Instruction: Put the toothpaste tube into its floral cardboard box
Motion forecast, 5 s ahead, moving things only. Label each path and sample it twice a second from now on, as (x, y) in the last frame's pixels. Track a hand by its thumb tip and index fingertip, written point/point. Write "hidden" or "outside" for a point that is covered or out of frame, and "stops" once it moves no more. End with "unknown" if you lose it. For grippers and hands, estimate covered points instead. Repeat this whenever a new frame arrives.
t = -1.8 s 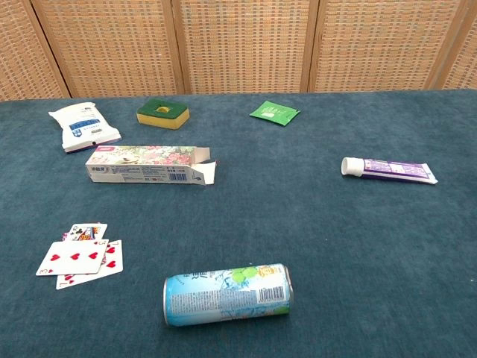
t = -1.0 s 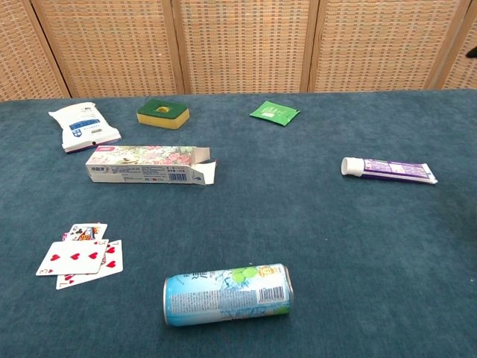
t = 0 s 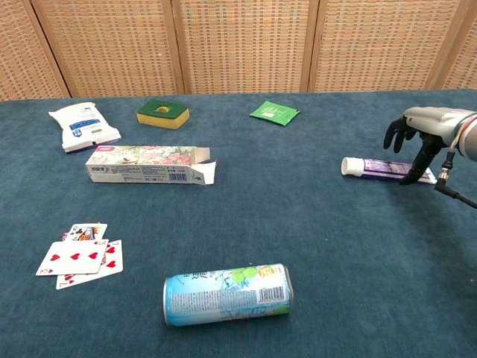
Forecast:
purple and white toothpaste tube: (388, 170) (388, 170) (388, 169) (392, 160) (414, 138) (429, 131) (435, 124) (443, 122) (449, 120) (458, 104) (470, 87)
floral cardboard box: (149, 165) (149, 165) (149, 165) (149, 165) (149, 165) (149, 165) (149, 165) (149, 165) (157, 154) (216, 108) (276, 99)
left robot hand: outside outside outside outside outside (61, 152)/(94, 87) (113, 171)/(144, 114) (143, 183)/(172, 139) (159, 170)/(178, 132) (216, 126)/(234, 84) (274, 120)/(292, 74)
right robot hand: (400, 183)/(385, 148) (401, 181)/(389, 154) (402, 179)/(392, 159) (405, 169)/(398, 152) (427, 144)/(418, 128) (446, 137)/(437, 119) (451, 129)/(443, 112) (458, 128)/(451, 111) (467, 124)/(459, 107) (476, 105)/(471, 87) outside

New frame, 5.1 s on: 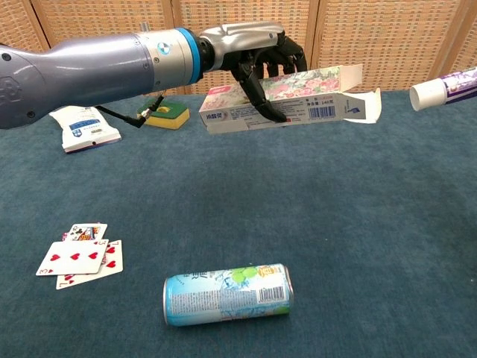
purple and white toothpaste tube: (473, 84) (475, 85) (473, 90) (459, 86) (444, 78) (426, 81) (425, 72) (432, 53) hidden hidden hidden
floral cardboard box: (287, 99) (298, 102) (309, 98) (312, 100) (317, 106) (334, 103) (352, 100) (375, 89) (379, 63) (349, 58) (250, 110)
left robot hand: (285, 120)/(303, 74) (296, 121)/(316, 78) (310, 117)/(331, 74) (313, 119)/(333, 76) (318, 124)/(334, 82) (335, 120)/(348, 76) (352, 116)/(358, 72) (379, 102)/(368, 66) (392, 67)/(370, 41) (356, 65)/(342, 32) (249, 126)/(254, 86)
right robot hand: outside outside outside (476, 82)/(470, 62) (470, 78)/(462, 58) (455, 81)/(446, 62) (445, 75)/(436, 56) outside outside outside outside

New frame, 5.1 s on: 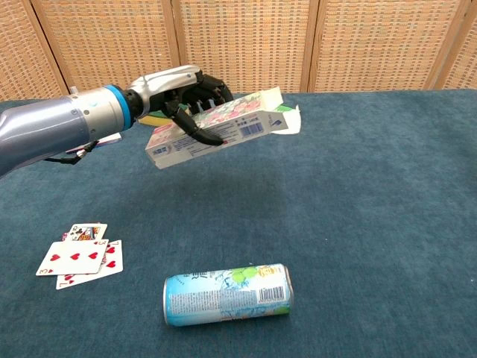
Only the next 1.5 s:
floral cardboard box: (222, 126) (194, 158) (187, 179) (187, 179)
left robot hand: (222, 142)/(230, 102) (196, 173)/(208, 136) (187, 192)/(214, 138) (132, 144)/(154, 69)

